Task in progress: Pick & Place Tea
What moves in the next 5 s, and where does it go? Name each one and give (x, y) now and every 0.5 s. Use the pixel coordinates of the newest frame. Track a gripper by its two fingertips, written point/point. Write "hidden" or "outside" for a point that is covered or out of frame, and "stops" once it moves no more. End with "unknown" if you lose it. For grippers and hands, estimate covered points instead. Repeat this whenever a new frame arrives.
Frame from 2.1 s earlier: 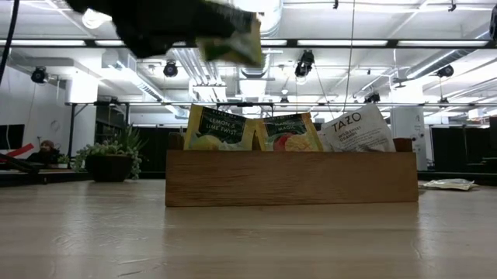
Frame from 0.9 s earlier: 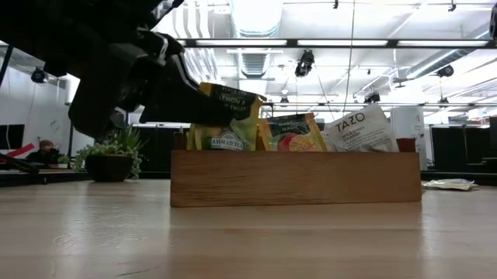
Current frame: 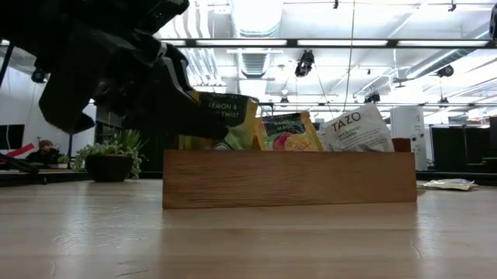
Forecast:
yellow lemon and lime tea packet: (218, 130) (228, 129) (228, 129) (223, 138) (218, 145) (215, 150) (223, 146) (223, 141) (223, 136) stops
robot's left gripper: (230, 109)/(230, 112) (226, 68)/(230, 67) (226, 81)/(226, 81) (216, 98)/(216, 98) (209, 108)/(209, 108) (214, 109)/(214, 109) (218, 110)/(218, 110) (219, 105)/(222, 105) (224, 78)/(233, 78) (229, 10)/(232, 2) (231, 71)/(231, 71)

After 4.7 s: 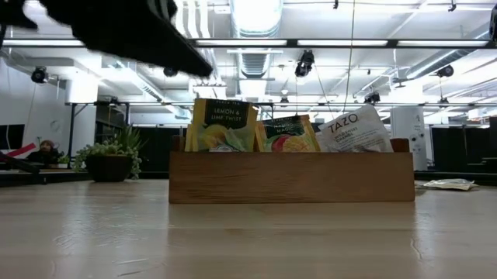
yellow lemon and lime tea packet: (223, 135) (223, 136) (215, 143) (207, 150) (200, 155) (197, 154) (195, 154) (199, 148) (207, 139) (210, 135) (210, 135)
wooden tea box: (292, 173) (292, 173) (285, 173) (279, 173) (273, 174) (268, 174) (264, 174) (269, 174) (281, 175) (286, 175) (286, 175)
robot's left gripper: (214, 47)/(213, 47) (235, 85)/(235, 85) (228, 111)/(228, 111) (255, 178)/(255, 178) (229, 140)/(229, 140) (246, 114)/(246, 114) (214, 106)/(214, 106) (189, 171)/(189, 171) (215, 119)/(215, 119) (227, 91)/(227, 91) (227, 28)/(227, 28)

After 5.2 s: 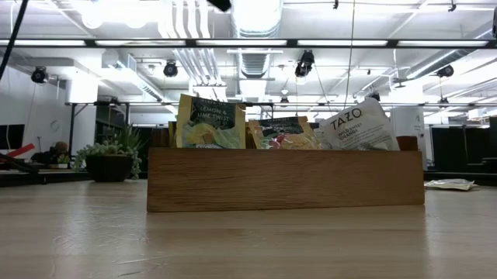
robot's left gripper: outside outside (201, 2)/(201, 2) outside outside outside outside outside outside outside outside

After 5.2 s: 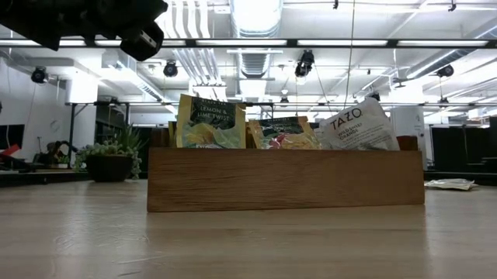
robot's left gripper: outside outside outside outside outside (160, 1)/(160, 1) (158, 1)/(158, 1) (154, 5)/(154, 5) stops
robot's right gripper: outside outside (345, 6)/(358, 7) outside (347, 5)/(356, 2) outside outside outside outside outside (349, 32)/(344, 44)

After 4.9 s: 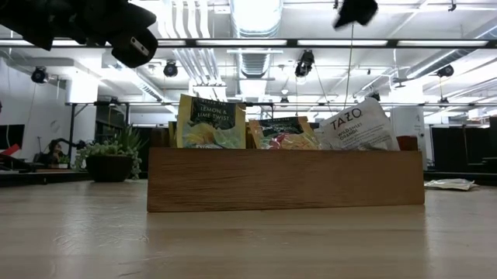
yellow tea packet: hidden hidden hidden hidden hidden (332, 90) (312, 69) (293, 48) (274, 30) (258, 25) (244, 28)
robot's left gripper: (153, 2)/(153, 2) (153, 2)/(153, 2) (153, 2)/(153, 2) (164, 21)/(164, 21) (194, 54)/(194, 54) (202, 41)/(202, 41) (233, 7)/(233, 7) outside (254, 7)/outside (260, 5)/(261, 4) (248, 16)/(248, 17)
robot's right gripper: (339, 14)/(334, 28) (370, 100)/(366, 105) (393, 166)/(391, 166) (405, 208)/(401, 204) (392, 166)/(392, 166) (325, 81)/(325, 81) (302, 46)/(302, 46) (289, 34)/(290, 34) (275, 35)/(275, 35) (262, 24)/(263, 23) (261, 19)/(270, 6)

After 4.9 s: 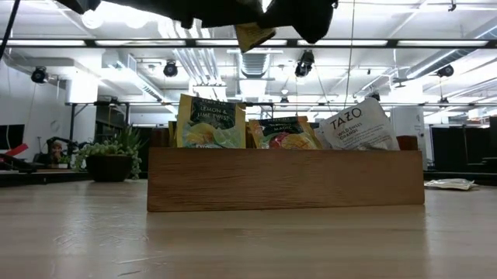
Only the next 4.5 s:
yellow tea packet: (253, 29) (216, 33) (241, 38) (266, 32) (266, 24) (270, 11) (272, 14) (277, 9) (273, 2) (251, 53)
robot's left gripper: (256, 9)/(256, 9) (219, 18)/(219, 19) (248, 22)/(247, 25) (264, 19)/(263, 21) (268, 6)/(267, 9) outside/(270, 2) outside/(270, 3) outside outside outside
robot's right gripper: (261, 22)/(269, 10) outside outside/(250, 30) outside/(253, 25) (263, 11)/(259, 42) (268, 5)/(261, 36) (268, 22)/(267, 22) (269, 23)/(269, 23) (271, 1)/(271, 1) (259, 46)/(259, 46)

